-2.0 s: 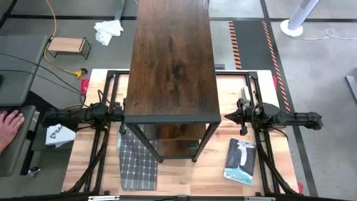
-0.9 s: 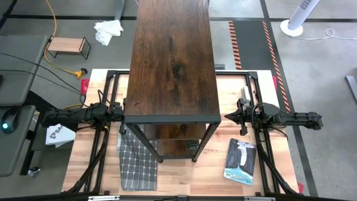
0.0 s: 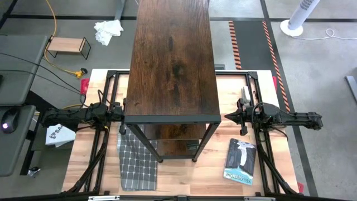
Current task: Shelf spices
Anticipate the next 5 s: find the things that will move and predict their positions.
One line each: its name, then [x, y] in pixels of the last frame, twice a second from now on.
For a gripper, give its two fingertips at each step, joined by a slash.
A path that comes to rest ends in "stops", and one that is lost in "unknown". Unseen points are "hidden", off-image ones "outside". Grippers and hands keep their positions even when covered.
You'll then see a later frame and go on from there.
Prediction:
robot's left gripper: [142, 117]/[142, 117] [142, 117]/[142, 117] [142, 117]/[142, 117] [113, 95]/[113, 95] [127, 110]/[127, 110] [128, 87]/[128, 87] [125, 132]/[125, 132] [130, 166]/[130, 166] [155, 169]/[155, 169] [164, 166]/[164, 166] [172, 155]/[172, 155]
robot's right gripper: [224, 116]/[224, 116] [224, 116]/[224, 116] [224, 116]/[224, 116] [224, 116]/[224, 116] [224, 116]/[224, 116] [237, 98]/[237, 98] [230, 104]/[230, 104] [223, 102]/[223, 102] [232, 103]/[232, 103] [234, 101]/[234, 101] [234, 100]/[234, 100]

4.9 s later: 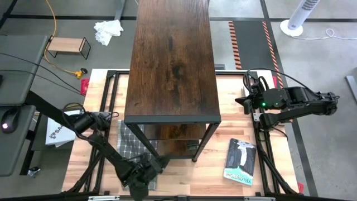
wooden shelf with black frame: [172, 75] [168, 72] [164, 69] [158, 62] [156, 60] [156, 60] [156, 60] [157, 61] [158, 60] [162, 59] [161, 57]
grey checkered cloth: [138, 155] [137, 155] [136, 154] [133, 152] [133, 152] [133, 152] [133, 152] [133, 152] [133, 151] [132, 148] [131, 144]
orange-brown spice packet: hidden hidden hidden [190, 91] [190, 91] [190, 91] [191, 92] [191, 93] [192, 96] [194, 101] [193, 107]
paper cup: hidden hidden hidden [180, 98] [180, 98] [180, 98] [180, 98] [180, 99] [181, 101] [182, 105] [179, 108]
white-capped spice bottle: hidden hidden hidden [178, 112] [178, 112] [178, 112] [178, 112] [178, 113] [178, 115] [177, 118] [171, 120]
small black-lidded spice jar: [192, 146] [189, 142] [186, 139] [175, 132] [173, 131] [173, 131] [173, 131] [173, 132] [171, 133] [167, 134] [158, 134]
robot's left gripper: [172, 154]/[172, 154] [166, 159]/[166, 159] [154, 140]/[154, 140] [142, 118]/[142, 118] [141, 114]/[141, 114] [145, 119]/[145, 119] [146, 122]/[146, 122] [146, 116]/[146, 116] [146, 116]/[146, 116] [146, 112]/[146, 112] [140, 98]/[140, 98]
robot's right gripper: [234, 100]/[234, 100] [234, 99]/[234, 99] [235, 98]/[235, 98] [233, 95]/[233, 95] [215, 59]/[215, 59] [207, 46]/[207, 46] [197, 37]/[197, 37] [196, 49]/[196, 49] [205, 56]/[205, 56] [214, 55]/[214, 55] [217, 59]/[217, 59]

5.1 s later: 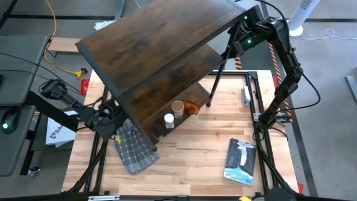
wooden shelf with black frame: [160, 57] [155, 58] [159, 60] [165, 62] [167, 63] [167, 63] [168, 63] [170, 63] stops
grey checkered cloth: [131, 142] [123, 138] [121, 136] [122, 136] stops
orange-brown spice packet: [192, 108] [185, 114] [183, 119] [185, 123] stops
paper cup: [178, 109] [170, 111] [169, 114] [172, 116] stops
white-capped spice bottle: [169, 121] [159, 121] [157, 121] [158, 121] stops
small black-lidded spice jar: [156, 133] [144, 130] [141, 128] [142, 125] [142, 124] [142, 124] [142, 124] [143, 124] [144, 124] [144, 124] [143, 121]
robot's left gripper: [138, 95]/[138, 95] [129, 80]/[129, 80] [138, 78]/[138, 78] [148, 78]/[148, 78] [143, 94]/[143, 94] [127, 100]/[127, 100] [116, 127]/[116, 127] [128, 132]/[128, 132] [135, 144]/[135, 144] [142, 133]/[142, 133] [135, 115]/[135, 115]
robot's right gripper: [216, 61]/[216, 61] [212, 72]/[212, 72] [217, 80]/[217, 80] [222, 86]/[222, 86] [229, 75]/[229, 75] [239, 68]/[239, 68] [240, 68]/[240, 68] [244, 67]/[244, 67] [247, 65]/[247, 65] stops

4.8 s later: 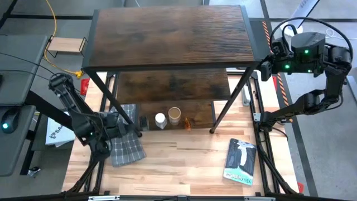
wooden shelf with black frame: [171, 62] [170, 58] [168, 55] [168, 55] [168, 55] [169, 51] [174, 48] stops
orange-brown spice packet: [187, 123] [185, 122] [184, 121] [184, 121] [184, 120] [186, 113] [190, 107] stops
paper cup: [175, 116] [173, 113] [172, 111] [172, 111] [172, 110] [174, 106] [177, 101] stops
white-capped spice bottle: [161, 121] [159, 117] [158, 114] [158, 114] [158, 113] [160, 110] [164, 107] stops
small black-lidded spice jar: [144, 123] [142, 118] [141, 114] [141, 114] [141, 114] [144, 113] [147, 111] stops
robot's left gripper: [137, 123]/[137, 123] [136, 117]/[136, 117] [137, 136]/[137, 136] [136, 136]/[136, 136] [136, 135]/[136, 135] [137, 131]/[137, 131] [138, 130]/[138, 130] [137, 142]/[137, 142] stops
robot's right gripper: [247, 64]/[247, 64] [247, 64]/[247, 64] [241, 113]/[241, 113] [215, 133]/[215, 133] [214, 122]/[214, 122] [216, 110]/[216, 110] [226, 94]/[226, 94] [214, 118]/[214, 118] [214, 131]/[214, 131] [204, 127]/[210, 123] [196, 124]/[205, 119]

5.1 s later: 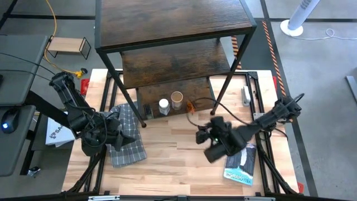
orange-brown spice packet: [190, 106] [190, 106] [190, 106] [188, 106] [195, 111] [213, 128] [223, 142] [222, 142] [219, 141] [215, 140] [215, 140]
robot's left gripper: [136, 140]/[136, 140] [134, 139]/[134, 139] [134, 137]/[134, 137] [134, 136]/[134, 136] [134, 135]/[134, 135] [134, 135]/[134, 135] [134, 133]/[134, 133] [134, 133]/[134, 133] [134, 135]/[134, 135] [134, 133]/[134, 133] [133, 149]/[133, 149]
robot's right gripper: [198, 126]/[208, 123] [189, 120]/[198, 117] [189, 110]/[198, 107] [187, 107]/[193, 105] [194, 103]/[194, 103] [217, 134]/[217, 134] [216, 140]/[216, 140] [217, 136]/[217, 136] [214, 141]/[217, 140] [210, 156]/[213, 153] [178, 125]/[181, 123]

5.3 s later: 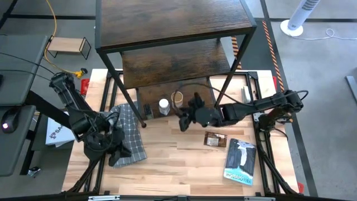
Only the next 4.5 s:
paper cup: [177, 100] [177, 100] [177, 100] [177, 100] [177, 100] [177, 99] [179, 100] [182, 103] [185, 106] [197, 126]
robot's left gripper: [131, 153]/[131, 156] [132, 150]/[135, 158] [135, 148]/[139, 155] [135, 146]/[139, 153] stops
robot's right gripper: [175, 112]/[179, 108] [173, 100]/[179, 95] [173, 100]/[180, 95] [173, 100]/[179, 94] [171, 106]/[177, 98] [170, 107]/[178, 95] [171, 101]/[180, 89] [170, 102]/[178, 92] [173, 104]/[178, 96] [195, 129]/[201, 121]

